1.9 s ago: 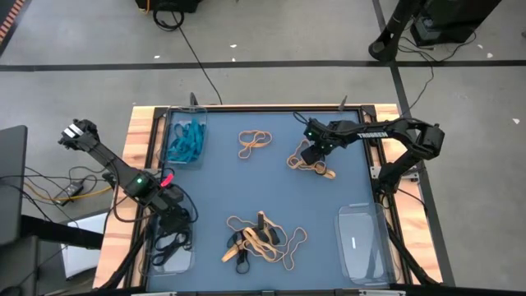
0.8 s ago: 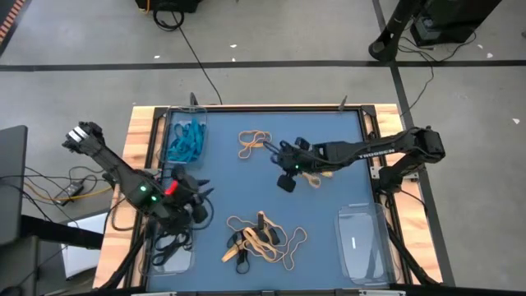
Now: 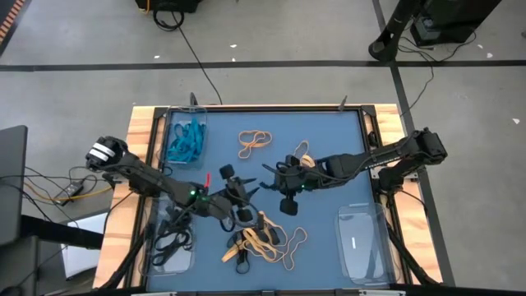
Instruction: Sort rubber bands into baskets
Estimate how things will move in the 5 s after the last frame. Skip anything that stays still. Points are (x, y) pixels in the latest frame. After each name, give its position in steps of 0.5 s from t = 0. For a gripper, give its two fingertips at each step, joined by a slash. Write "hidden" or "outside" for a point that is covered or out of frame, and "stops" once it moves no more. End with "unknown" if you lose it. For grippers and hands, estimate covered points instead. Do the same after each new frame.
black rubber band: (263, 186) (265, 185) (266, 184) (264, 184) (261, 185) (251, 190) (230, 203) (209, 217) (184, 232) (179, 231) (177, 231)
robot's left gripper: (256, 180)/(259, 187) (266, 187)/(268, 195) (265, 179)/(268, 186) (263, 176)/(267, 184) (266, 183)/(267, 184) (256, 171)/(256, 171) (234, 169)/(234, 170) (193, 194)/(193, 194) (165, 219)/(165, 219) (151, 219)/(156, 223) (154, 210)/(161, 218)
robot's right gripper: (272, 188)/(272, 188) (271, 191)/(271, 191) (271, 192)/(271, 191) (272, 193)/(272, 193) (271, 194)/(271, 192) (280, 162)/(282, 155) (293, 166)/(295, 160) (282, 185)/(283, 179) (287, 201)/(287, 194) (286, 200)/(286, 193) (296, 191)/(297, 184)

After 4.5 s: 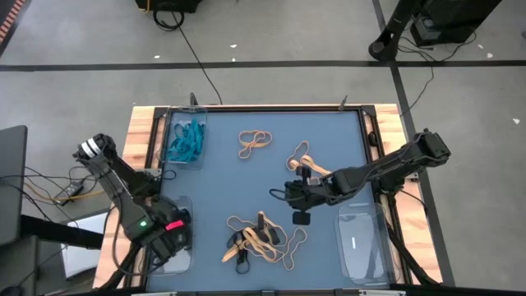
black rubber band: (261, 222) (261, 222) (261, 222) (261, 222) (261, 222) (261, 222) (261, 222) (261, 222) (261, 222) (261, 222) (246, 227)
robot's left gripper: (151, 219)/(156, 223) (154, 210)/(161, 218) (168, 219)/(175, 226) (183, 221)/(190, 228) (216, 211)/(221, 220) (257, 207)/(262, 215) (258, 212)/(263, 219) (261, 218)/(264, 221) (264, 220)/(267, 224) (264, 223)/(265, 224) (251, 213)/(251, 213)
robot's right gripper: (286, 200)/(286, 193) (296, 191)/(297, 184) (293, 177)/(294, 172) (321, 185)/(321, 181) (305, 199)/(304, 194) (292, 207)/(291, 203) (294, 211)/(294, 207) (294, 211)/(294, 207) (295, 211)/(294, 207) (295, 211)/(294, 207) (293, 217)/(292, 212)

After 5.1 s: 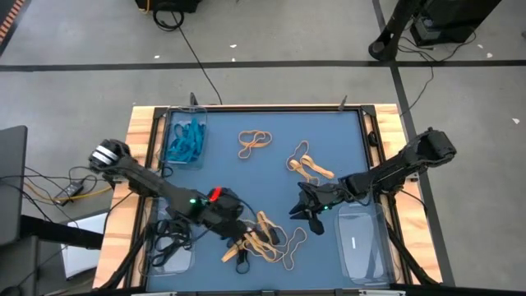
black rubber band: (242, 229) (200, 234) hidden hidden hidden hidden hidden hidden hidden hidden hidden
long black rubber band: (242, 256) (242, 256) (242, 256) (242, 256) (242, 252) (237, 226) (238, 206) (234, 205) (233, 206) (233, 209) (231, 212)
small black rubber band: (237, 237) (237, 237) (237, 237) (237, 237) (236, 236) (233, 213) (234, 198) (232, 197) (232, 197) (233, 204) (233, 212)
thin tan rubber band: (242, 224) (242, 224) (242, 224) (242, 224) (240, 227) (235, 208) (233, 191) (231, 189) (230, 190) (234, 194) (240, 194)
robot's left gripper: (242, 213)/(242, 213) (195, 222)/(195, 223) (176, 230)/(177, 231) (161, 227)/(170, 234) (162, 225)/(172, 233) (185, 215)/(194, 223) (209, 206)/(216, 216) (224, 202)/(232, 212) (230, 197)/(238, 206) (233, 209)/(233, 209) (232, 209)/(232, 209)
robot's right gripper: (290, 219)/(289, 214) (266, 224)/(264, 219) (246, 232)/(244, 226) (240, 238)/(237, 231) (237, 233)/(236, 232) (234, 207)/(234, 206) (234, 192)/(234, 191) (230, 190)/(231, 189) (230, 193)/(230, 192) (234, 194)/(234, 192) (252, 206)/(251, 200)

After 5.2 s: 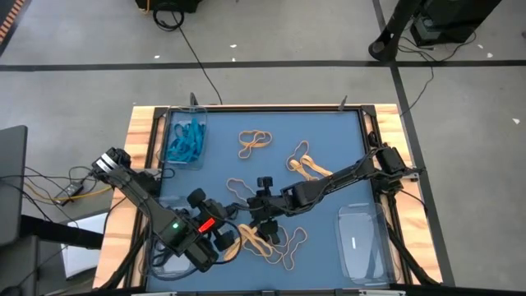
long black rubber band: (229, 212) (209, 216) (189, 220) (176, 223) (176, 224) (176, 224) hidden hidden hidden hidden hidden
robot's left gripper: (229, 208)/(229, 208) (204, 210)/(204, 211) (181, 232)/(181, 232) (169, 232)/(170, 232) (160, 220)/(169, 229) (161, 217)/(171, 228) (185, 214)/(194, 224) (197, 208)/(206, 218) (218, 213)/(225, 226) (223, 212)/(230, 224) (226, 208)/(232, 217)
robot's right gripper: (253, 209)/(252, 200) (253, 209)/(252, 200) (251, 216)/(250, 207) (248, 222)/(246, 213) (243, 225)/(241, 215) (236, 218)/(234, 207) (237, 219)/(234, 209) (235, 214)/(234, 212) stops

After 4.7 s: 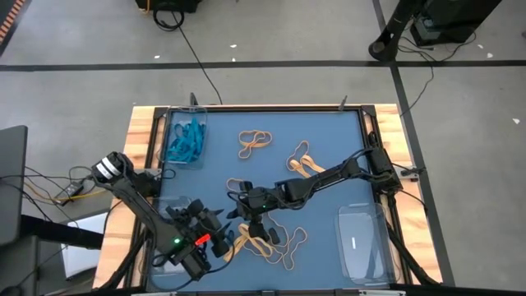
small black rubber band: (231, 215) (230, 215) (227, 213) (223, 211) (204, 215) (180, 221) (179, 221) hidden hidden hidden hidden
robot's left gripper: (224, 210)/(231, 221) (227, 208)/(232, 216) (233, 213)/(234, 215) (225, 208)/(226, 208) (190, 210)/(190, 210) (171, 224)/(171, 224) (166, 224)/(166, 224) (163, 231)/(163, 231) (168, 229)/(171, 233) (154, 221)/(163, 231) (187, 208)/(191, 217)
robot's right gripper: (232, 216)/(232, 215) (232, 216)/(232, 215) (232, 216)/(232, 215) (235, 215)/(234, 208) (241, 218)/(240, 206) (242, 223)/(240, 211) (246, 220)/(244, 208) (252, 228)/(251, 216) (252, 233)/(250, 221) (254, 224)/(252, 213) (256, 223)/(257, 212)

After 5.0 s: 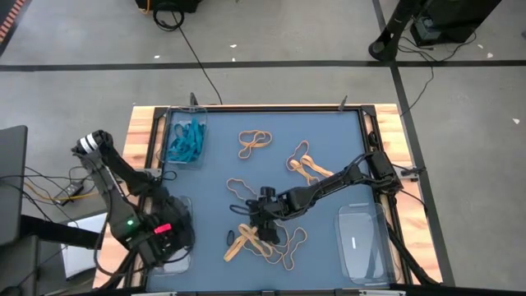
black rubber band: (260, 228) (253, 224) (251, 215) (248, 213) (245, 211) (231, 213) (211, 218) (191, 222) hidden hidden hidden
robot's left gripper: (187, 208)/(191, 217) (220, 218)/(222, 228) (233, 208)/(235, 218) (247, 201)/(250, 211) (251, 197)/(255, 206) (252, 211)/(253, 213) (238, 219)/(238, 219) (183, 229)/(184, 229) (160, 226)/(161, 229) (142, 214)/(148, 227) (188, 211)/(194, 224)
robot's right gripper: (256, 223)/(257, 212) (260, 224)/(260, 219) (256, 214)/(257, 212) (256, 198)/(256, 197) (251, 204)/(251, 203) (252, 209)/(252, 207) (256, 216)/(258, 208) (259, 221)/(261, 212) (237, 236)/(236, 224) (232, 244)/(229, 230) (230, 234)/(229, 227)

